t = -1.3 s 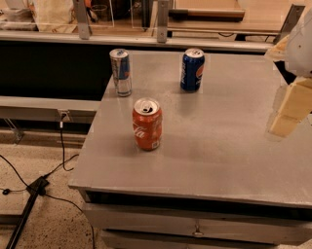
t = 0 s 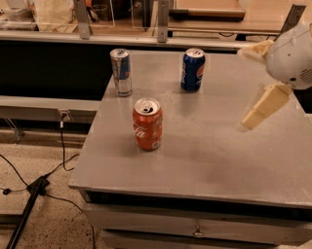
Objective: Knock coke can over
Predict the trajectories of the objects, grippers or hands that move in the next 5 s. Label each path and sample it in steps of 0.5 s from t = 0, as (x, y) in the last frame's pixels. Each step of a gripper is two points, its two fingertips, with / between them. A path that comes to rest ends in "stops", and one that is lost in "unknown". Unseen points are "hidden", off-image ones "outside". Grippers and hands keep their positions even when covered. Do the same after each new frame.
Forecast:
red coke can: (147, 124) (147, 124) (147, 124) (147, 124) (147, 124) (147, 124) (147, 124) (147, 124) (145, 125) (144, 120) (146, 105)
robot gripper: (240, 128)/(240, 53) (207, 117)/(205, 38) (186, 127)/(181, 51) (169, 151)/(162, 79) (156, 164)/(153, 93) (154, 162)/(150, 93) (148, 160)/(147, 95) (140, 156)/(142, 98) (134, 147)/(138, 104) (131, 136)/(136, 104) (135, 124)/(137, 92)

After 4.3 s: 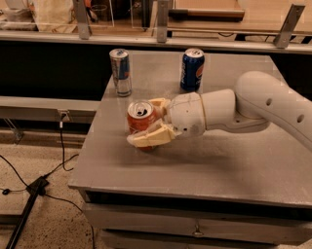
red coke can: (143, 125) (145, 110) (147, 95) (151, 84) (168, 78) (187, 84) (198, 92) (204, 101) (206, 111) (197, 119) (194, 123)
robot gripper: (130, 140)/(136, 108) (134, 128)/(137, 96) (138, 117)/(138, 84) (143, 107)/(141, 75) (158, 101)/(159, 71) (178, 104)/(181, 75) (190, 110)/(193, 82) (195, 118)/(199, 92) (197, 128)/(200, 103) (190, 137)/(193, 107) (190, 144)/(195, 100)

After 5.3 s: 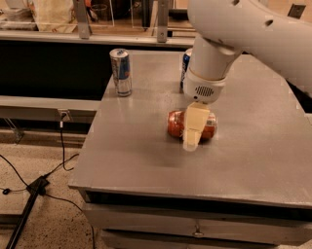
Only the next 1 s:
robot gripper: (190, 148)/(195, 95) (201, 143)/(201, 77) (210, 134)/(196, 56)

